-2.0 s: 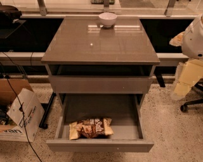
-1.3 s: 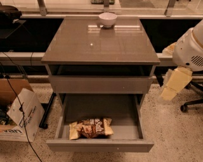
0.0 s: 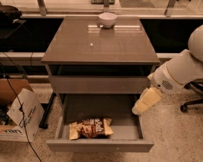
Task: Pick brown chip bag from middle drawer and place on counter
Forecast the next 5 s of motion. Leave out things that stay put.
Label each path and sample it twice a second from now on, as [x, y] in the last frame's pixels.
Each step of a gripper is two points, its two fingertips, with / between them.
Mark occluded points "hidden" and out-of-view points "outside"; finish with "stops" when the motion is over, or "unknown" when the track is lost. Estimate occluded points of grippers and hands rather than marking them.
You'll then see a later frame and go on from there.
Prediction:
robot gripper with yellow fingers: [135, 112]/[149, 78] [134, 116]/[147, 84] [128, 118]/[142, 87] [120, 120]/[134, 93] [113, 122]/[128, 99] [108, 123]/[123, 104] [106, 123]/[120, 107] [104, 123]/[118, 110] [102, 122]/[114, 112] [101, 123]/[111, 115] [100, 124]/[109, 117]

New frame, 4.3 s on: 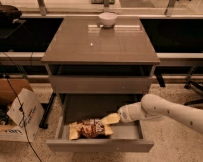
brown chip bag: [91, 128] [91, 128] [91, 128] [91, 128] [89, 128] [87, 128] [87, 128] [90, 127] [96, 125] [103, 120] [109, 112]
robot gripper with yellow fingers: [101, 122]/[112, 114] [100, 123]/[110, 116] [99, 125]/[107, 118] [98, 126]/[105, 120] [98, 127]/[103, 121] [98, 127]/[102, 122] [99, 127]/[101, 123] [100, 125]/[102, 122] [102, 121]/[104, 117] [108, 116]/[110, 112] [115, 107]/[117, 103]

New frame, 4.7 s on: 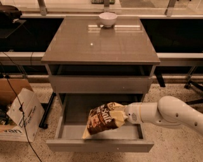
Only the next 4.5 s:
brown chip bag: [105, 119] [111, 109] [116, 93] [121, 74] [126, 55] [127, 48] [128, 41] [121, 37] [116, 38] [112, 39]
robot gripper with yellow fingers: [110, 114]/[112, 110] [117, 103]/[120, 99] [125, 86]/[127, 81] [132, 64]/[134, 59] [139, 43]/[141, 38] [140, 31]/[141, 27] [140, 20]/[142, 16] [131, 19]/[133, 16] [124, 21]/[127, 18] [123, 24]/[125, 21]

